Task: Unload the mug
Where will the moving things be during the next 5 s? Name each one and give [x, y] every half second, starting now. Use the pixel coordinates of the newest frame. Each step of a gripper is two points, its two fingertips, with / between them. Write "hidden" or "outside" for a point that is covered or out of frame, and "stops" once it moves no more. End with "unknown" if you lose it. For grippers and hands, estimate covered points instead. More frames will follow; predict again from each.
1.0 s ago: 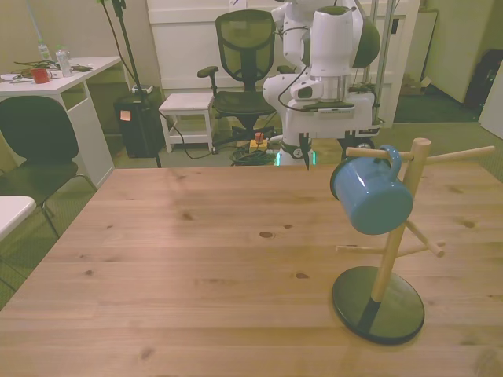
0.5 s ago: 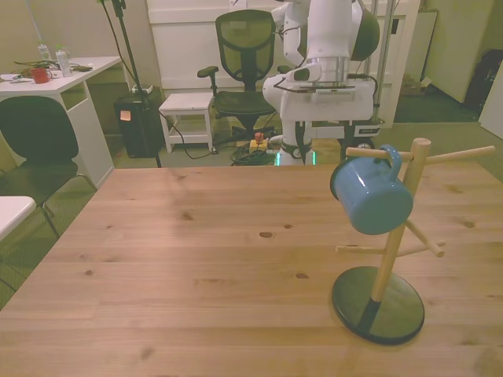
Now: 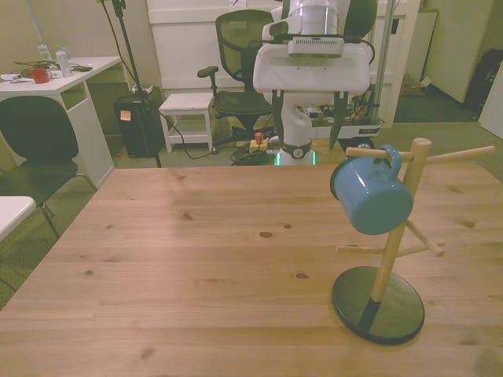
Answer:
blue enamel mug: [372, 192] [372, 192] [372, 192] [372, 192] [372, 192] [373, 192] [373, 192] [372, 183] [373, 175] [370, 166] [367, 157]
gripper: [286, 135]/[330, 136] [284, 144]/[333, 147] [287, 173]/[341, 176] [292, 190]/[348, 194] [302, 200]/[360, 203] [315, 200]/[358, 202] [331, 199]/[352, 199] [344, 193]/[344, 193] [345, 183]/[345, 183] [345, 178]/[345, 178] [340, 165]/[340, 165]

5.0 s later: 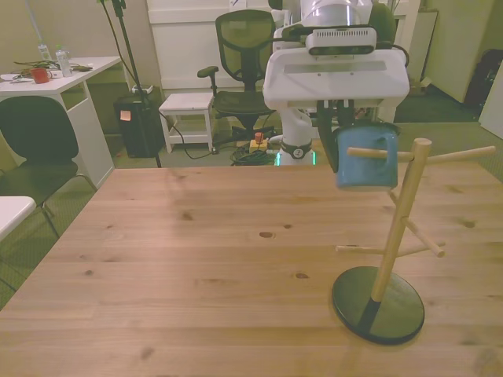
blue enamel mug: [367, 157] [346, 152] [294, 141] [238, 145] [219, 188] [206, 213] [199, 225] [202, 227] [197, 229] stops
gripper: [340, 165]/[340, 165] [321, 164]/[321, 164] [266, 153]/[266, 153] [220, 148]/[220, 148] [207, 189]/[207, 189] [187, 219]/[187, 219] [188, 224]/[188, 224] [190, 226]/[190, 226] [185, 229]/[185, 229] [185, 227]/[185, 227] [167, 192]/[178, 194]

